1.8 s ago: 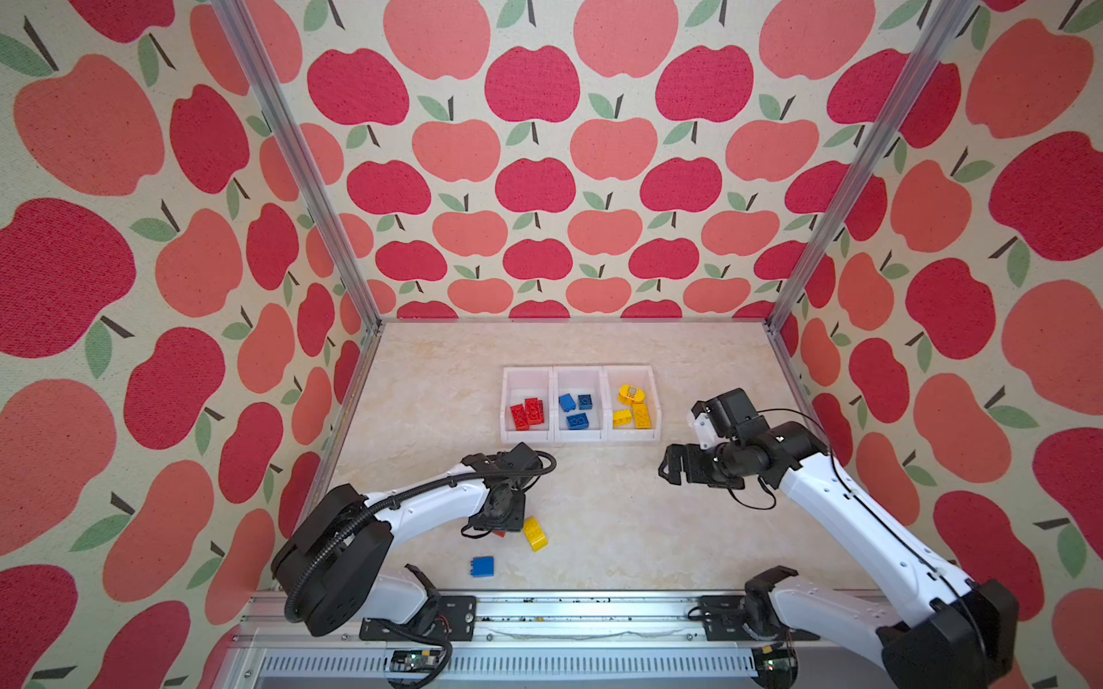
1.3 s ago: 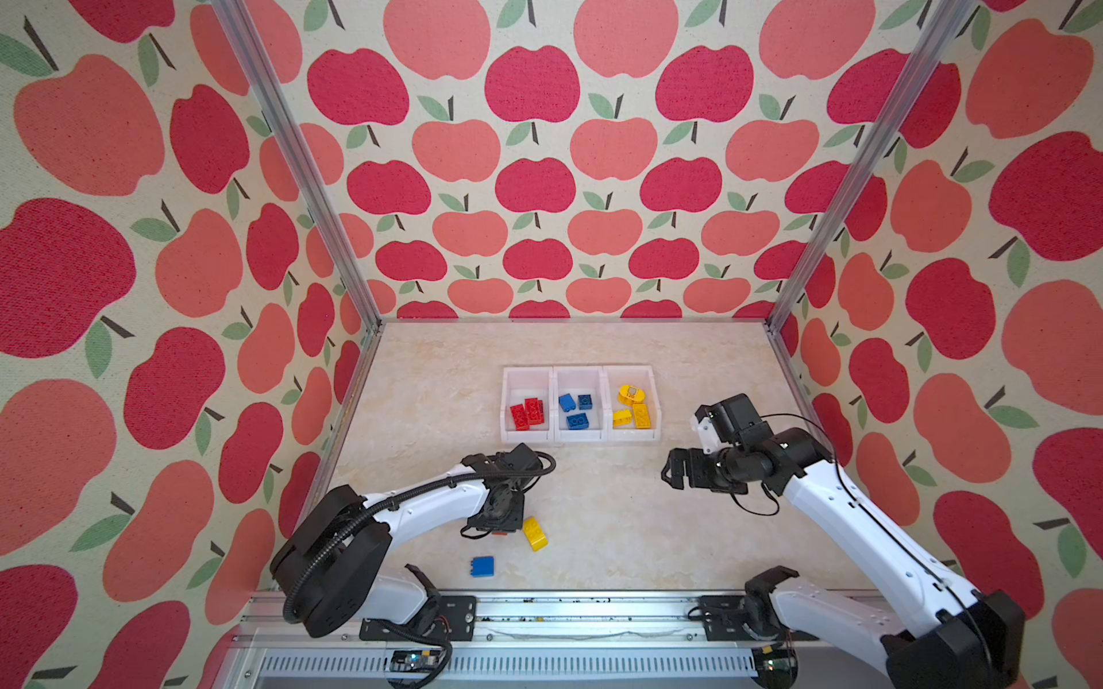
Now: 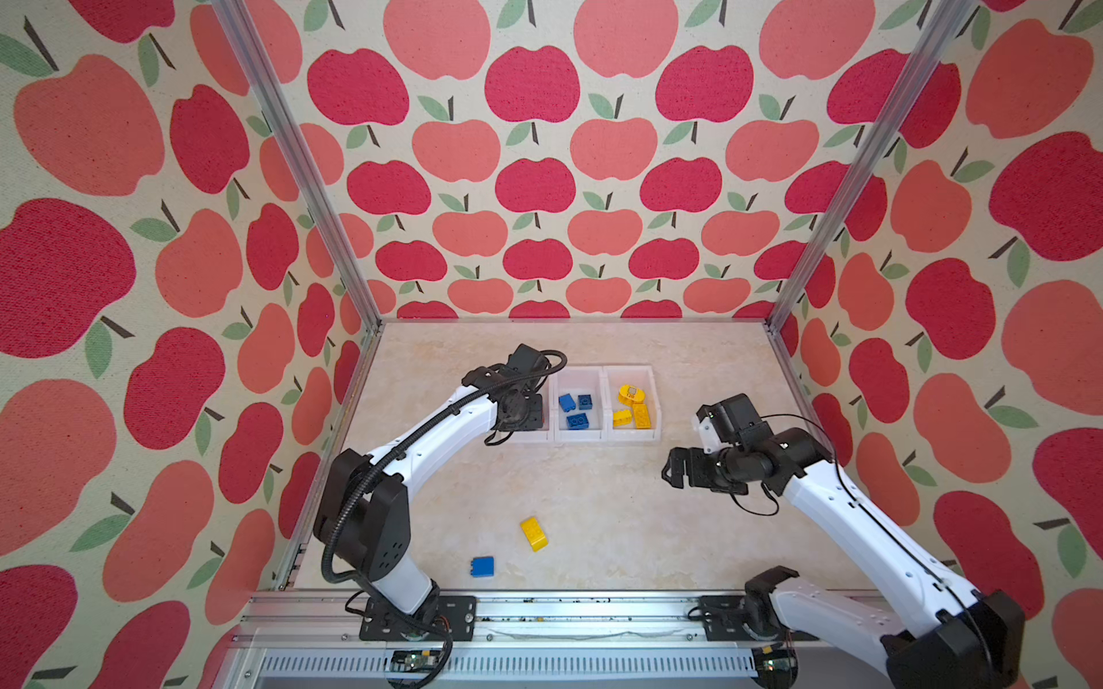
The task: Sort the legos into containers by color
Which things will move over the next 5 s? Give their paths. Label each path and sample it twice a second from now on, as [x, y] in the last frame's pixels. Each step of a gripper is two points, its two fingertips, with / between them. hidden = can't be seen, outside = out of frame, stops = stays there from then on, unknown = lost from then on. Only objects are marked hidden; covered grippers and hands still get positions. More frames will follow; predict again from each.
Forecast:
left gripper: [514, 422]/[533, 422] [514, 408]/[533, 408] [512, 407]/[531, 407] [508, 405]/[534, 404] [504, 407]/[535, 405] [498, 425]/[530, 422] [503, 457]/[536, 452] [513, 501]/[547, 492] [517, 526]/[552, 515] [519, 534]/[552, 522] [520, 537]/[548, 526]

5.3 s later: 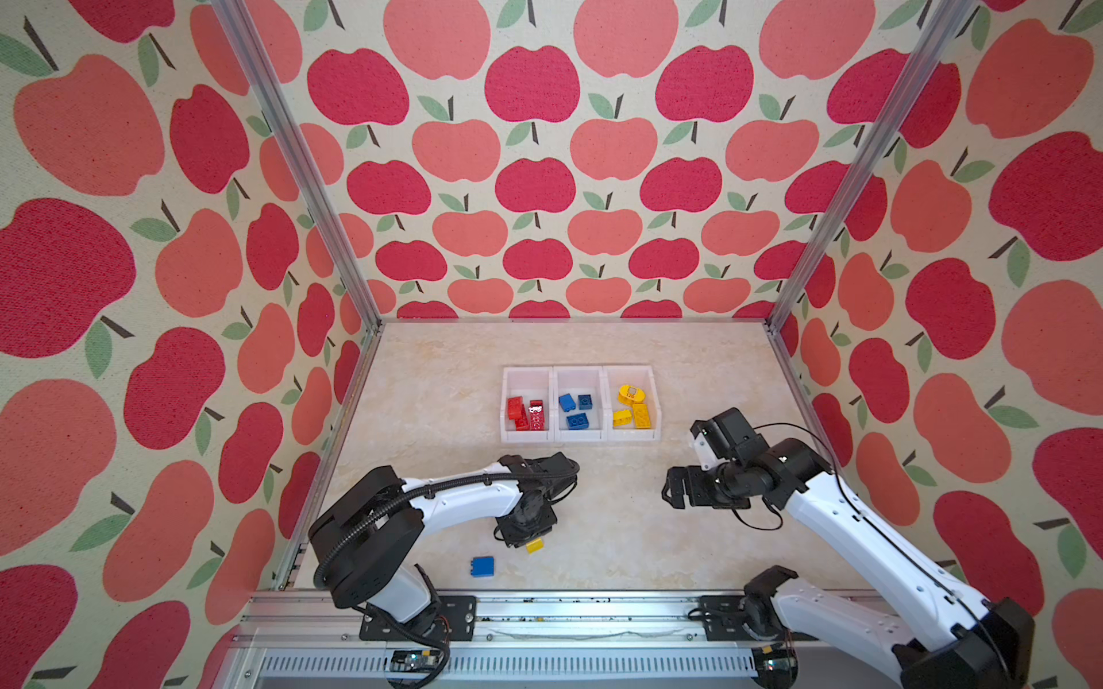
yellow lego brick: [533, 536] [553, 508] [588, 460] [625, 428] [642, 414] stops
left gripper: [522, 537]/[543, 529] [543, 508]/[564, 501] [577, 458]/[598, 453] [615, 425]/[635, 422] [632, 410]/[653, 409] [629, 405]/[649, 403] [626, 403]/[647, 402] [621, 402]/[648, 400] [610, 408]/[642, 407] [586, 430]/[618, 427] [541, 469]/[574, 463]

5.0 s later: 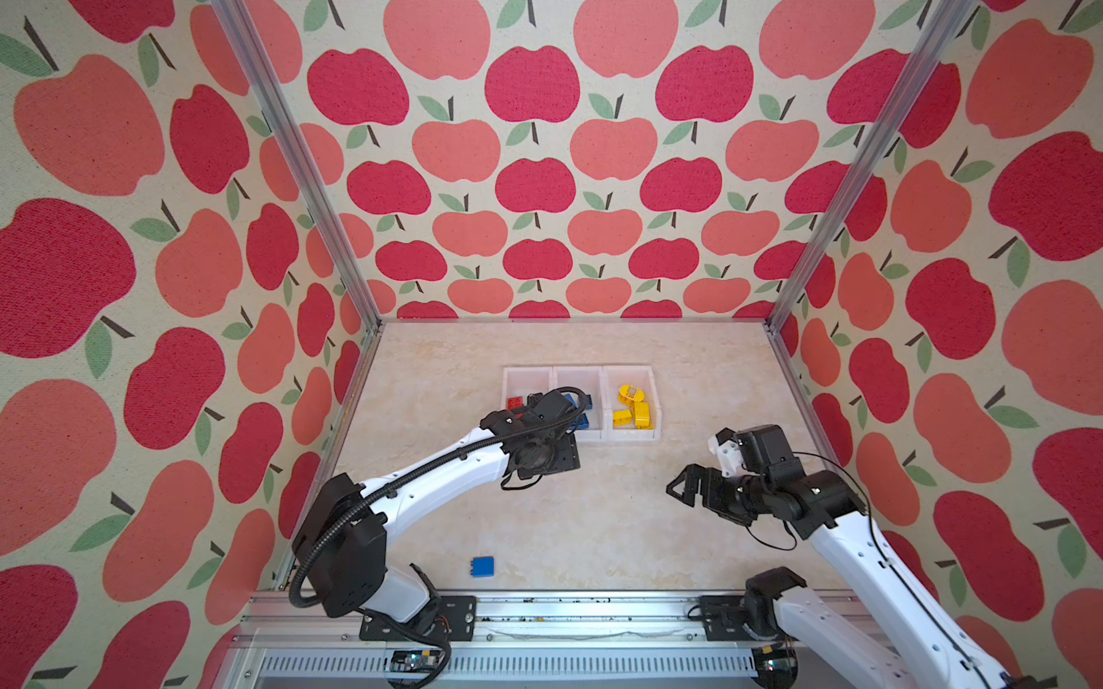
left gripper: [541, 469]/[574, 463] [491, 510]/[522, 501] [464, 547]/[494, 538] [458, 578]/[485, 559] [467, 589]/[489, 562] [474, 590]/[492, 562] [477, 586]/[491, 560] [477, 580]/[488, 558] [477, 577]/[487, 557] [478, 559]/[489, 539] [500, 496]/[514, 481]
right gripper: [665, 491]/[688, 505] [660, 489]/[683, 501] [649, 479]/[671, 486] [643, 473]/[665, 478] stops

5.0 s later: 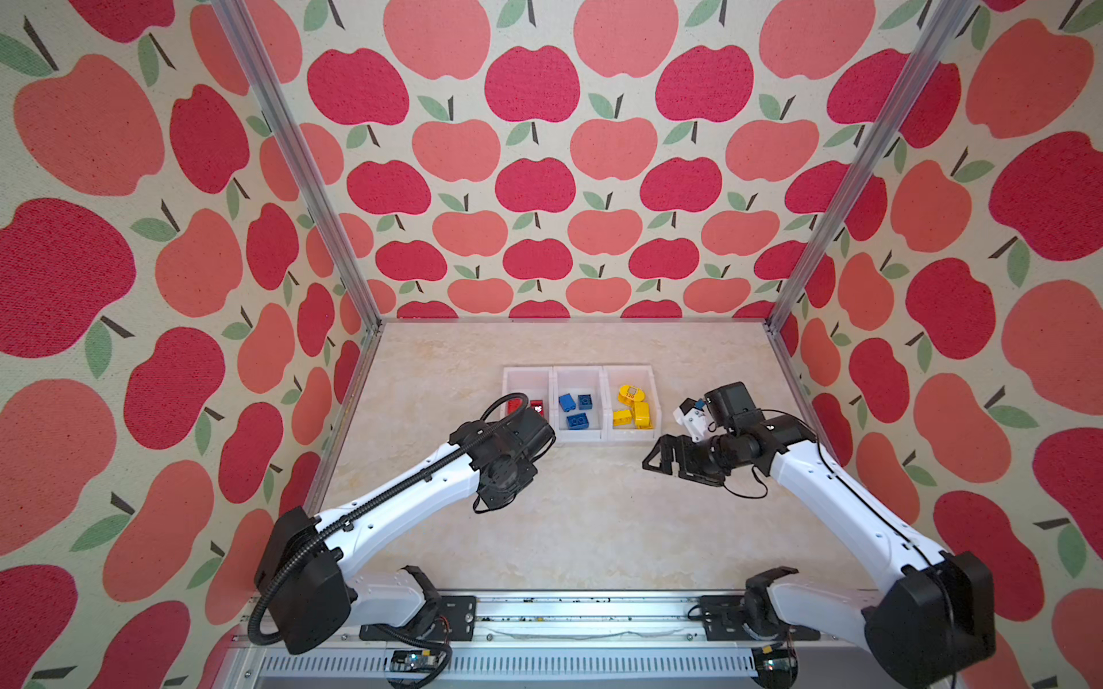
left gripper: [500, 496]/[514, 481] [529, 458]/[546, 448] [559, 420]/[578, 416] [570, 406]/[591, 404] [568, 406]/[594, 403] [561, 403]/[594, 400] [528, 409]/[558, 407] [467, 423]/[491, 419] [431, 424]/[453, 417] [423, 422]/[445, 416] [423, 420]/[444, 415]
right gripper: [643, 465]/[665, 474] [646, 466]/[668, 475] [649, 467]/[671, 477] [650, 467]/[672, 477] [650, 467]/[671, 477] [653, 461]/[674, 472] [667, 440]/[684, 453] [692, 415]/[699, 430] [711, 412]/[710, 429] [708, 418]/[705, 438] [704, 416]/[701, 441]

